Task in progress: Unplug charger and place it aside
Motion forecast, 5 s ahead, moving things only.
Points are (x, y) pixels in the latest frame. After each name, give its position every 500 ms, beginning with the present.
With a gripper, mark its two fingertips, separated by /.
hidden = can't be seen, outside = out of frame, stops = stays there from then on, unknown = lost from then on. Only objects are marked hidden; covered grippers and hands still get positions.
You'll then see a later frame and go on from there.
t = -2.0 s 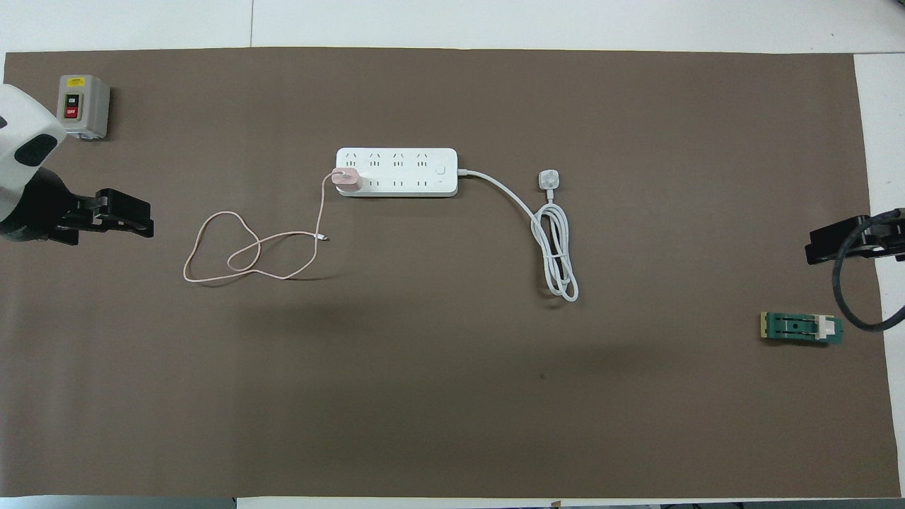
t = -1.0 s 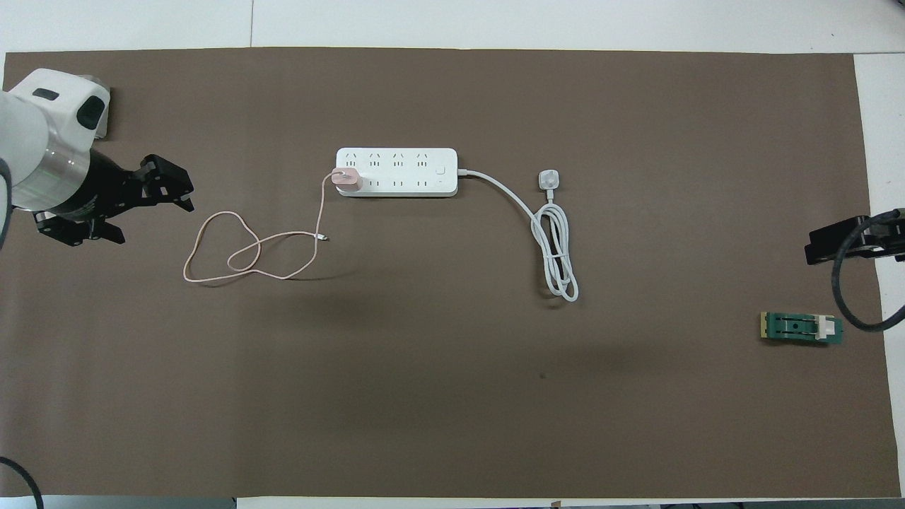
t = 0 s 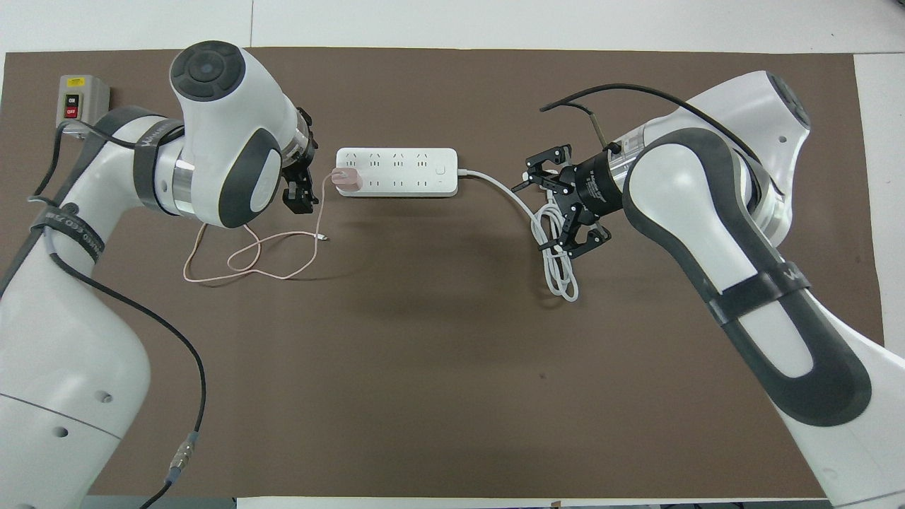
pink charger with cable: (346, 178) (346, 178) (346, 178) (346, 178) (346, 178) (346, 178) (346, 178) (346, 178) (337, 176) (315, 170) (203, 186)
robot's left gripper: (315, 148)/(316, 197) (324, 150)/(326, 199) (336, 155)/(338, 204) (340, 158)/(341, 206) (343, 161)/(344, 209) (344, 169)/(345, 205) (344, 174)/(345, 190) (344, 174)/(345, 190) (337, 170)/(338, 187) (308, 161)/(306, 179) (206, 186)/(190, 201)
robot's right gripper: (526, 238)/(505, 185) (473, 237)/(459, 187) (457, 208)/(451, 160) (446, 194)/(442, 147) (435, 195)/(431, 149) (430, 195)/(427, 151) stops

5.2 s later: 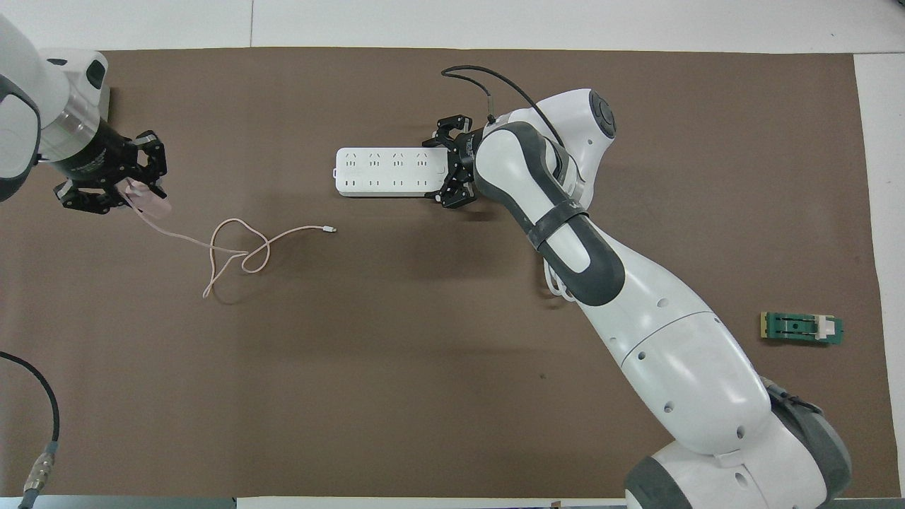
pink charger with cable: (146, 197) (120, 244) (160, 266) (175, 269) (186, 263) (199, 262) stops
robot's left gripper: (166, 192)/(148, 205) (130, 239)/(110, 245) (174, 262)/(155, 265) (173, 264)/(124, 266) (155, 240)/(98, 244) (118, 221)/(50, 225) (105, 215)/(33, 225) (124, 226)/(51, 237) (120, 225)/(46, 237) (114, 223)/(41, 236) (123, 227)/(50, 236)
robot's right gripper: (429, 194)/(426, 148) (460, 182)/(457, 134) (555, 174)/(540, 122) (695, 184)/(648, 148) (800, 170)/(737, 162) outside/(842, 204) (894, 237)/(817, 248) stops

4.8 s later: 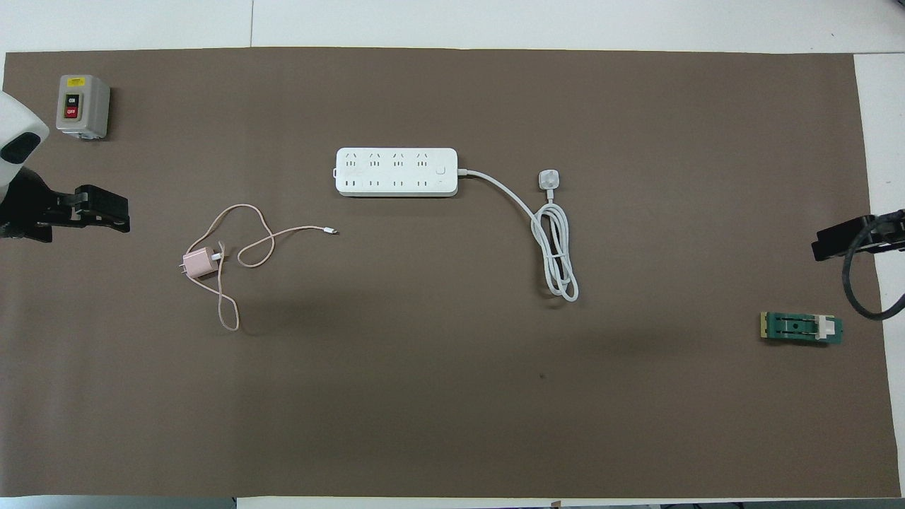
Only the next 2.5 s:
robot's left gripper: (120, 223)/(47, 234) (131, 229)/(59, 238) (139, 227)/(69, 237) (125, 218)/(53, 223) (114, 210)/(40, 214) (114, 210)/(39, 214)

